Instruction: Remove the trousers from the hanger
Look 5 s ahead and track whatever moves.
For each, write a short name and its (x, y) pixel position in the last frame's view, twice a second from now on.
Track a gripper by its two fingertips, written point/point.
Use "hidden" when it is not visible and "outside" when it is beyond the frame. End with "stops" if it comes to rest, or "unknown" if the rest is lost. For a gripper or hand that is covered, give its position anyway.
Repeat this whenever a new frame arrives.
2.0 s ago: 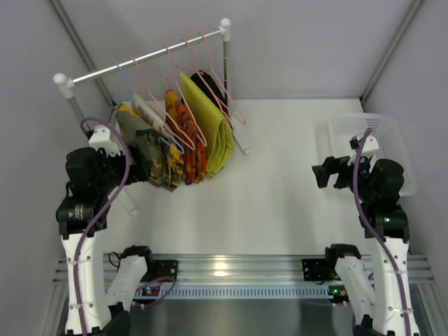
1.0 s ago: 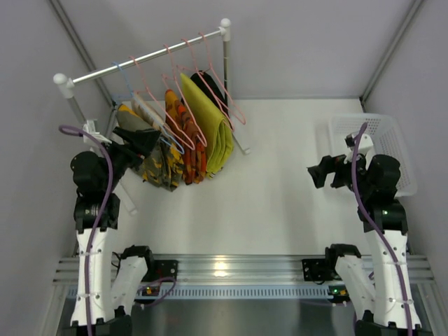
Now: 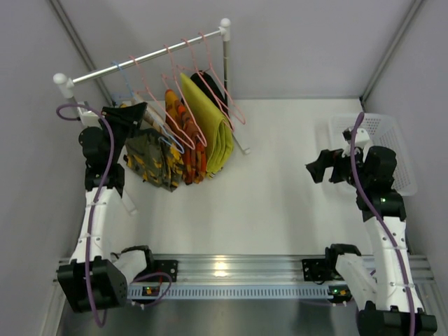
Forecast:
green and yellow camouflage trousers: (150, 150) (151, 150) (152, 149) (150, 149) (144, 142) (147, 144) (141, 145) (135, 146) (130, 146) (129, 148) (127, 148)
light blue hanger: (146, 116) (146, 116) (147, 113) (144, 117) (137, 109) (140, 122) (131, 121) (123, 116) (118, 116) (114, 117) (112, 119)
robot's left gripper: (144, 106)/(145, 103) (144, 99)/(144, 97) (146, 96)/(146, 94) (144, 99)/(144, 99) (135, 88)/(135, 88) (142, 99)/(142, 99) (134, 100)/(134, 100) (123, 87)/(122, 87) (118, 87)/(118, 87) (115, 89)/(115, 89) (112, 90)/(112, 90)
robot's right gripper: (308, 165)/(332, 160) (307, 165)/(331, 160) (307, 165)/(331, 161) (307, 164)/(330, 159) (304, 164)/(327, 158) (291, 156)/(312, 142) (233, 178)/(250, 152) (200, 188)/(217, 160) (180, 198)/(193, 166) (159, 200)/(173, 168) (157, 193)/(171, 165)

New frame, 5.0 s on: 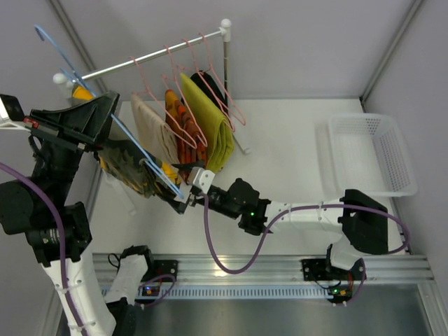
green and yellow camouflage trousers: (127, 148) (127, 150) (136, 160) (140, 165) (143, 162) (155, 159) (175, 172) (174, 149) (200, 107) (295, 100) (404, 121)
light blue hanger: (112, 119) (110, 121) (117, 130) (124, 136) (125, 134) (134, 138) (148, 157) (148, 165) (152, 181) stops
robot's left gripper: (112, 90)/(112, 90) (111, 92)/(111, 92) (114, 99)/(114, 99) (120, 102)/(119, 102) (121, 103)/(121, 103) (130, 114)/(130, 114) (149, 138)/(149, 137) (155, 153)/(155, 153) (157, 172)/(157, 172) (158, 177)/(158, 177) (158, 170)/(158, 170)
robot's right gripper: (157, 193)/(171, 165) (159, 186)/(174, 161) (148, 162)/(165, 138) (144, 154)/(165, 127) (145, 149)/(170, 121) (156, 138)/(158, 136) (171, 137)/(172, 135) (174, 108)/(176, 106) (212, 57)/(215, 55) (341, 26)/(344, 25) (418, 70)/(421, 70)

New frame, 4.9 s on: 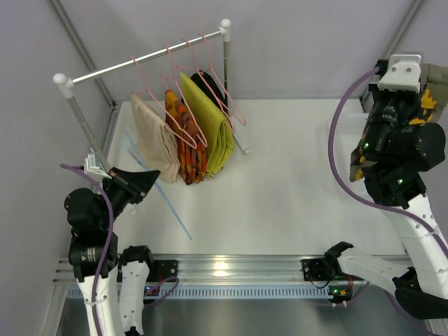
green and yellow camouflage trousers: (405, 119) (401, 130) (386, 146) (369, 154) (359, 153) stops
light blue hanger: (155, 183) (156, 181) (156, 179) (156, 177) (155, 174) (150, 166) (146, 157) (144, 153) (141, 148) (138, 136) (134, 122)
robot's left gripper: (158, 171)/(158, 171) (158, 166)/(158, 166) (159, 165)/(159, 165) (159, 165)/(159, 165) (159, 163)/(159, 163) (156, 156)/(156, 156) (149, 145)/(150, 145) (147, 141)/(147, 141) (145, 136)/(145, 136) (131, 148)/(142, 138) (100, 173)/(117, 157)
robot's right gripper: (413, 65)/(417, 65) (438, 93)/(441, 93) (414, 112)/(416, 111) (380, 111)/(402, 101) (361, 114)/(391, 102) (286, 100)/(307, 81) (208, 150)/(212, 135) (162, 175)/(165, 166) (150, 180)/(150, 180) (143, 161)/(143, 161) (132, 146)/(132, 146)

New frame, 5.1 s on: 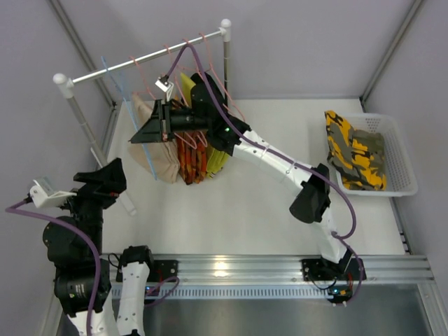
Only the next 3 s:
light blue hanger: (133, 120) (136, 116) (141, 113) (147, 111) (150, 105) (133, 94) (155, 109)
robot's left gripper: (100, 175)/(117, 158) (98, 176)/(115, 159) (98, 175)/(114, 158) (110, 169)/(131, 155) (138, 147)/(158, 141) (148, 125)/(170, 127) (167, 111)/(191, 117)
robot's right gripper: (131, 141)/(131, 141) (133, 134)/(133, 134) (135, 127)/(138, 128) (139, 131)/(153, 132) (200, 105)/(218, 96) (262, 121)/(285, 115) (321, 118)/(350, 118)

